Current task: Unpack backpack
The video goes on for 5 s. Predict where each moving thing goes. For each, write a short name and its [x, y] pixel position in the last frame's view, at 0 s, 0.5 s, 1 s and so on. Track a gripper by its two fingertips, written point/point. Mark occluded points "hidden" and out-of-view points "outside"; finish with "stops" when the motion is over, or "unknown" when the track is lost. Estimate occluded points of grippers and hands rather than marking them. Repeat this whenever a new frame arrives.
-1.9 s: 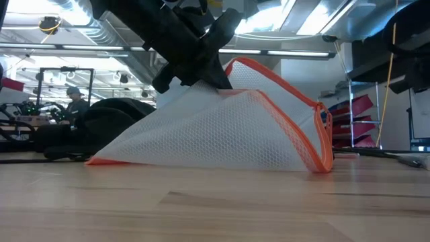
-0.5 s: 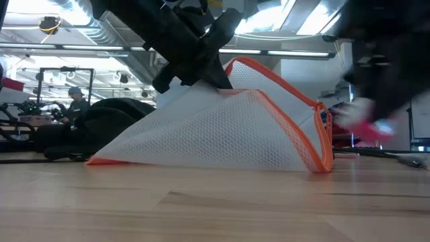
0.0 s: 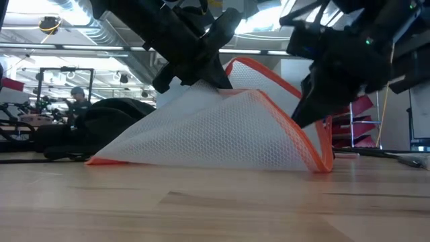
pink and white item: [275, 138] [269, 141] [279, 147] [279, 147] [282, 148] [282, 148] [282, 148] [279, 147] [273, 146] [255, 144] [242, 143]
robot's right gripper: [294, 128]/[290, 127] [286, 124]/[282, 123] [304, 135]/[304, 135] [293, 149]/[292, 148] [285, 148]/[284, 147] [297, 141]/[297, 141] [294, 147]/[294, 147] [283, 144]/[283, 144] [274, 143]/[274, 143] [252, 142]/[252, 142] [309, 124]/[309, 124]

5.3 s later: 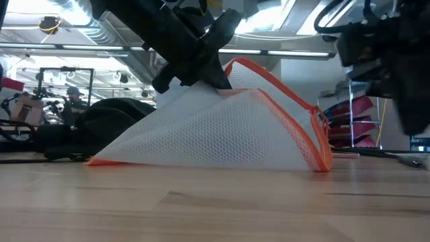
small orange jar: hidden hidden hidden hidden hidden hidden hidden hidden hidden [323, 5] [284, 29]
robot's right gripper: [422, 134]/[417, 136] outside outside outside outside outside outside outside outside outside [270, 29]/[277, 40]

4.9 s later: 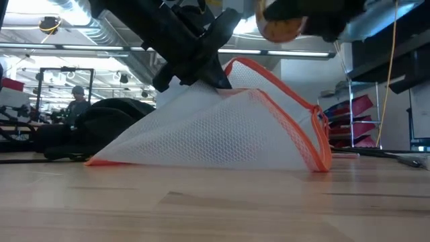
small orange jar: [280, 17] [301, 77] [288, 139] [286, 142] [282, 140] [289, 145] [301, 149] [307, 151] [306, 151] hidden hidden
robot's right gripper: [265, 18]/[267, 30] [284, 81]/[292, 87] [277, 156]/[284, 156] [279, 161]/[286, 161] [278, 160]/[287, 160] [280, 125]/[286, 123] [289, 114]/[291, 111] [348, 122]/[344, 121] outside [333, 166]/[333, 166] [284, 84]/[284, 84]

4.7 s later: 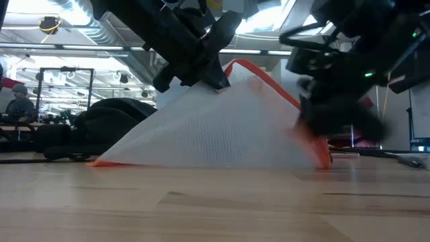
robot's right gripper: [288, 146]/[288, 146] [293, 58]/[293, 58] outside outside outside outside outside outside outside outside outside

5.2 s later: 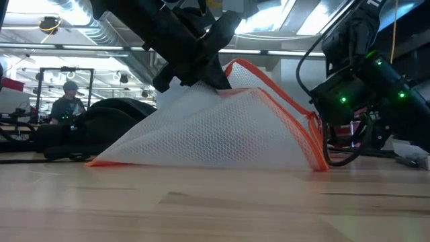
gray item in translucent wrapping: [419, 155] [418, 148] [385, 114] [363, 92] hidden [306, 66] [298, 119] hidden hidden hidden hidden
robot's right gripper: outside outside [423, 104]/[423, 104] [357, 51]/[357, 51] outside [316, 65]/[316, 65] [305, 122]/[305, 122] [296, 120]/[297, 125] [301, 121]/[301, 122] [386, 146]/[378, 156] outside

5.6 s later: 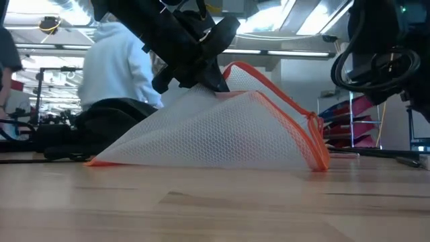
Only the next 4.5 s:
small white box: [427, 162] [427, 162] [427, 162] [427, 162] [414, 155] [387, 144] [334, 141] [281, 138] [268, 142] [266, 147]
black marker: [408, 162] [408, 162] [408, 162] [408, 162] [399, 161] [388, 161] stops
robot's right gripper: outside outside outside outside outside [422, 130]/[379, 146] [286, 107]/[277, 109] [275, 103]/[273, 109] [287, 92]/[279, 96] [301, 139]/[296, 134]

